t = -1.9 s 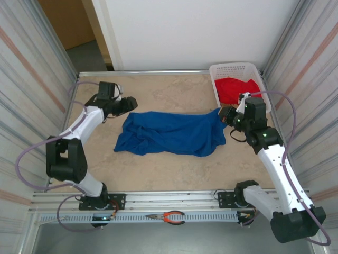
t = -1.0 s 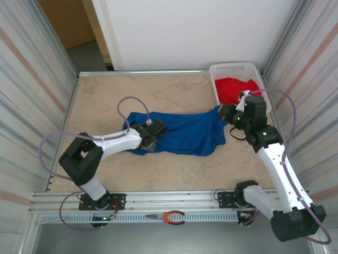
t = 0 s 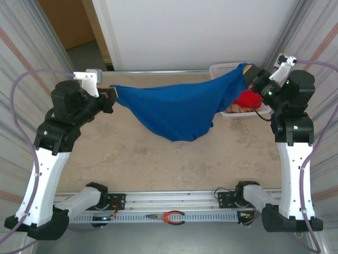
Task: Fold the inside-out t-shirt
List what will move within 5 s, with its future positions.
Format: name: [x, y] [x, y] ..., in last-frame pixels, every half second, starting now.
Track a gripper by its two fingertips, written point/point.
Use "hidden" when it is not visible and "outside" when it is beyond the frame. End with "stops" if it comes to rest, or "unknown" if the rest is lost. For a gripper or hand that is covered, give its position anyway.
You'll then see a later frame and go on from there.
blue t-shirt: [181, 105] [182, 115] [173, 125] [173, 124] [173, 124] [173, 124] [173, 121] [172, 116] [172, 121] [175, 129] [175, 129]
robot's left gripper: [114, 88]/[114, 88] [114, 85]/[114, 85] [115, 97]/[128, 93] [129, 143]/[139, 140] [136, 148]/[143, 147] [139, 146]/[142, 145] [124, 113]/[124, 113] [104, 77]/[104, 77] [113, 81]/[113, 81] [128, 107]/[128, 107] [128, 106]/[128, 106]
robot's right gripper: [250, 65]/[250, 65] [235, 56]/[235, 56] [198, 82]/[209, 85] [199, 140]/[214, 142] [198, 139]/[212, 141] [198, 143]/[209, 145] [212, 113]/[212, 113] [229, 86]/[229, 86] [218, 98]/[220, 99] [186, 134]/[197, 134] [173, 140]/[184, 138]

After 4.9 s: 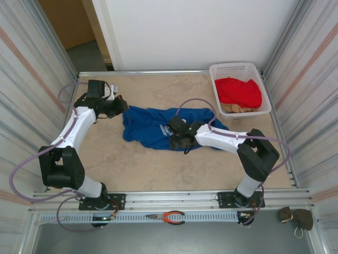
blue t-shirt: [175, 129] [175, 128] [176, 117] [176, 101] [173, 116] [172, 131] stops
robot's left gripper: [128, 106]/[128, 106] [127, 105]/[128, 105] [113, 87]/[113, 87] [100, 52]/[100, 52] [118, 95]/[119, 95] [123, 139]/[129, 135] [124, 152]/[131, 148] [123, 148]/[132, 143] [127, 141]/[136, 136] [127, 145]/[134, 140] [126, 135]/[126, 135]
robot's right gripper: [174, 142]/[185, 140] [183, 136]/[183, 136] [218, 88]/[218, 88] [248, 61]/[248, 61] [226, 112]/[226, 112] [226, 142]/[226, 142] [226, 142]/[226, 142] stops

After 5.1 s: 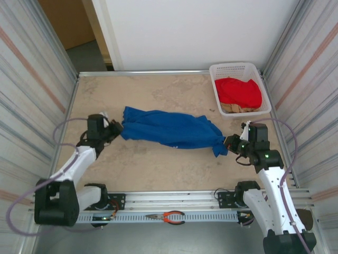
blue t-shirt: [172, 130] [172, 133] [173, 137] [171, 137] [170, 137] [169, 136] [167, 134] [167, 134] [167, 134] [168, 117] [170, 95]
robot's left gripper: [121, 125]/[121, 125] [120, 127]/[120, 127] [117, 133]/[117, 133] [103, 129]/[103, 129] [101, 128]/[101, 128] [101, 127]/[102, 127] [102, 127]/[102, 127] [102, 126]/[102, 126] [102, 125]/[102, 125] [99, 106]/[99, 106] [81, 59]/[81, 59]
robot's right gripper: [228, 139]/[228, 139] [224, 139]/[230, 143] [217, 148]/[227, 152] [215, 158]/[224, 162] [213, 154]/[221, 158] [211, 133]/[211, 133] [202, 127]/[211, 131] [216, 144]/[227, 150] [212, 145]/[217, 148] [235, 88]/[235, 88] [271, 49]/[271, 49]

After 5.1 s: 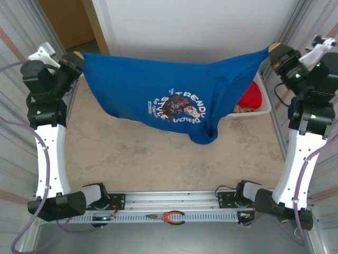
blue t-shirt: [170, 91] [178, 89] [174, 68] [170, 46] [168, 71] [166, 96] [164, 116] [163, 117] [163, 117] [158, 118] [155, 118]
robot's left gripper: [78, 53]/[78, 53] [63, 38]/[63, 38] [105, 60]/[105, 60] [88, 8]/[89, 8] [111, 105]/[111, 105] [117, 141]/[118, 141] [109, 156]/[115, 150] [112, 130]/[123, 122] [118, 104]/[128, 98] [104, 123]/[110, 113] [114, 143]/[118, 132]
robot's right gripper: [277, 44]/[277, 44] [309, 20]/[309, 20] [242, 25]/[242, 25] outside [210, 87]/[210, 87] [210, 135]/[210, 135] [230, 144]/[233, 148] [213, 131]/[220, 135] [201, 135]/[208, 138] [198, 126]/[205, 130] [192, 109]/[199, 113]

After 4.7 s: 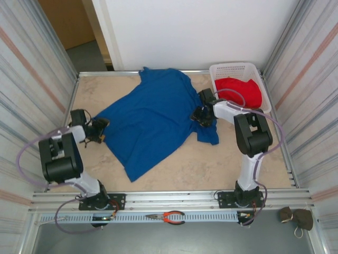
white laundry basket with clothes: [240, 89] [240, 89] [240, 89] [238, 90] [237, 93] [241, 94] [247, 93] stops
robot's left gripper: [104, 134]/[109, 123] [111, 137]/[117, 126] [111, 126]/[119, 116] [113, 128]/[121, 119] [110, 122]/[118, 113] [113, 114]/[121, 106] [112, 113]/[121, 104] [113, 120]/[122, 111] [113, 118]/[122, 110] [114, 102]/[123, 94] [106, 108]/[115, 99]
robot's right gripper: [194, 117]/[201, 122] [194, 109]/[201, 113] [199, 104]/[207, 109] [204, 117]/[211, 120] [209, 128]/[216, 132] [207, 114]/[215, 117] [210, 109]/[218, 112] [204, 122]/[211, 124] [213, 136]/[219, 140] [209, 153]/[215, 158] [220, 141]/[230, 149]

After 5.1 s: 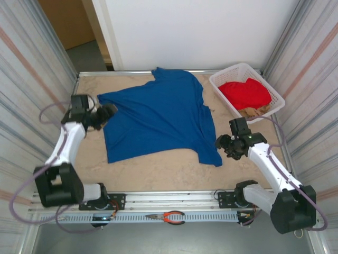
blue t-shirt: [161, 117] [161, 117] [161, 117] [161, 117] [161, 117] [161, 120] [161, 121] [161, 121] [163, 121] [167, 121] [167, 122]
robot's left gripper: [107, 118]/[116, 109] [109, 158]/[118, 147] [108, 162]/[117, 152] [111, 155]/[113, 153] [109, 147]/[109, 147] [105, 149]/[105, 149] [106, 150]/[106, 150] stops
robot's right gripper: [219, 143]/[230, 151] [216, 154]/[227, 161] [214, 154]/[225, 160] [218, 158]/[221, 160] [230, 145]/[230, 145] [221, 162]/[221, 162] [219, 135]/[230, 141] [203, 113]/[214, 117] [218, 115]/[218, 115] [217, 117]/[226, 121] [210, 133]/[221, 137]

